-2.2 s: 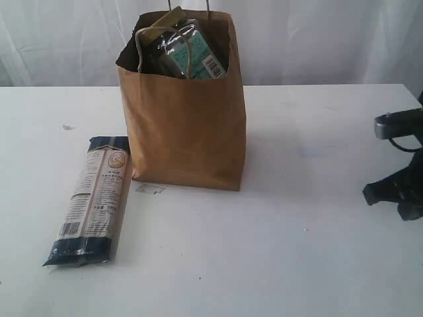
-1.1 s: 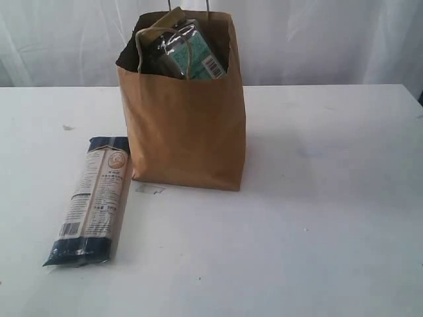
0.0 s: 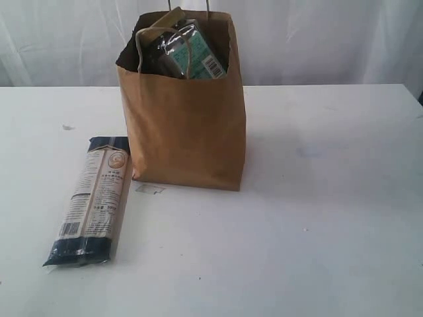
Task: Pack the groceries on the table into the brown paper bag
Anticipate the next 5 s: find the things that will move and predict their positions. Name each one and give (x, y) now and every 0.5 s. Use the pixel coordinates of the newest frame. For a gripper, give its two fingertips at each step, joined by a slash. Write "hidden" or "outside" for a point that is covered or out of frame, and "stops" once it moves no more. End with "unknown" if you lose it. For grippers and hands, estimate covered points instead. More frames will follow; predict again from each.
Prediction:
blue and white noodle packet: (94, 199) (94, 199) (94, 199) (94, 199) (94, 199) (94, 199) (94, 199) (94, 199) (94, 199) (91, 201) (76, 210)
robot's left gripper: outside outside outside outside (37, 111)/(40, 112) (83, 99)/(104, 102) (87, 86)/(140, 87) (99, 115)/(149, 114) (106, 127)/(154, 125) (114, 129)/(158, 129) (121, 133)/(146, 134)

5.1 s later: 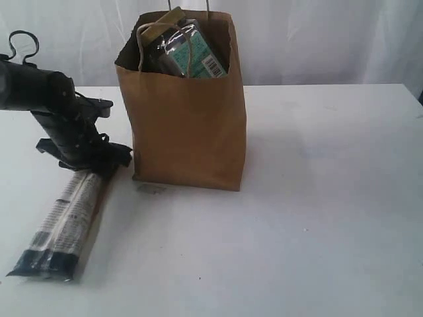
blue and white noodle packet: (73, 211) (63, 142) (54, 73) (44, 3) (100, 1) (141, 6) (161, 13) (162, 27) (163, 41) (170, 47) (172, 49)
robot's left gripper: (114, 137)/(139, 139) (45, 66)/(76, 72) (2, 19)/(37, 24) outside outside outside outside outside outside outside outside

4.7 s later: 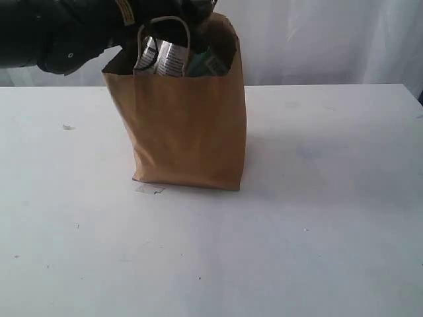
blue and white noodle packet: (171, 48) (172, 49) (170, 47) (170, 45) (183, 45) (202, 48) (206, 48) stops

